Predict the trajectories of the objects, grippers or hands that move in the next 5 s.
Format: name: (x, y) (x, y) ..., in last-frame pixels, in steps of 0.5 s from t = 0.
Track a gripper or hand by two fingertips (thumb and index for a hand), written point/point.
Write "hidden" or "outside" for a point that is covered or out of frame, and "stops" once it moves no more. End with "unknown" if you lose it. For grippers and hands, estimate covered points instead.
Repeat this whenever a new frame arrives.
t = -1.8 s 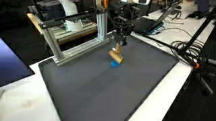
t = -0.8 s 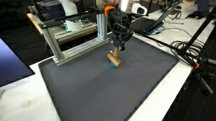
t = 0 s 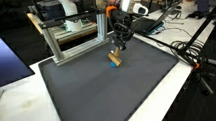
wooden roller: (115, 56) (115, 56) (115, 57) (114, 58) (112, 59) (111, 60) (112, 59) (113, 58) (116, 56) (119, 55) (119, 49)
gripper: (122, 46)/(117, 42) (122, 46)/(118, 42) (121, 46)/(117, 43) (120, 47)/(116, 43) (117, 50)/(113, 46) (118, 49)/(113, 45) (119, 48)/(115, 45) (121, 47)/(116, 44) (124, 45)/(119, 42) (127, 44)/(122, 41) (127, 39)/(123, 36)

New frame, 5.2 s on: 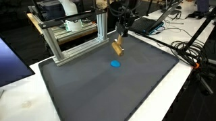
wooden roller: (118, 45) (111, 34) (110, 35) (112, 39) (113, 45) (115, 51) (116, 57) (116, 58) (115, 57) (116, 58) (118, 60)
human hand: outside (130, 5)/(131, 7) (136, 3)/(137, 5) (136, 4)/(136, 7) outside outside outside outside outside outside outside
gripper: (124, 33)/(121, 29) (114, 17)/(114, 14) (109, 20)/(112, 17) (111, 27)/(116, 24) (111, 28)/(116, 26) (115, 40)/(120, 38) (115, 47)/(121, 45) (115, 48)/(121, 45) (114, 47)/(120, 44) (115, 47)/(120, 45) (118, 50)/(124, 47)

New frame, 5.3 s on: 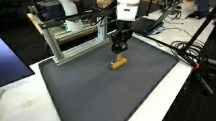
wooden roller: (119, 61) (116, 58) (113, 56) (113, 56) (113, 56) (114, 57) (115, 58) (117, 59) (118, 61) (117, 59) (116, 58)
gripper: (118, 49)/(123, 47) (112, 46)/(118, 44) (113, 46)/(118, 44) (114, 44)/(120, 42) (116, 48)/(121, 46) (115, 48)/(121, 46) (115, 48)/(120, 45) (118, 50)/(124, 48) (118, 49)/(123, 47) (116, 48)/(122, 46) (116, 48)/(122, 46)

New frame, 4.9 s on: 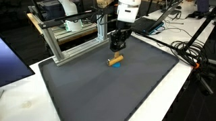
wooden roller: (115, 58) (116, 58) (117, 59) (118, 60) (119, 61) (121, 63) (119, 51) (112, 40) (105, 34) (100, 31) (97, 28)
gripper: (116, 48)/(121, 45) (116, 48)/(122, 46) (117, 48)/(122, 46) (118, 49)/(123, 47) (119, 50)/(125, 48) (120, 51)/(126, 49) (118, 37)/(125, 34) (108, 19)/(115, 17) (101, 18)/(107, 17) (96, 16)/(103, 15) (94, 11)/(100, 11)

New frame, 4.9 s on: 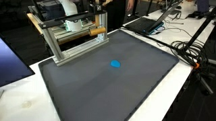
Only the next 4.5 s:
wooden roller: (97, 28) (95, 27) (94, 26) (92, 26) stops
gripper: (94, 11)/(100, 11) (92, 12)/(98, 11) (90, 12)/(96, 11) (88, 11)/(94, 10) (87, 11)/(93, 10) (84, 7)/(96, 5) outside outside outside (109, 3)/(123, 1)

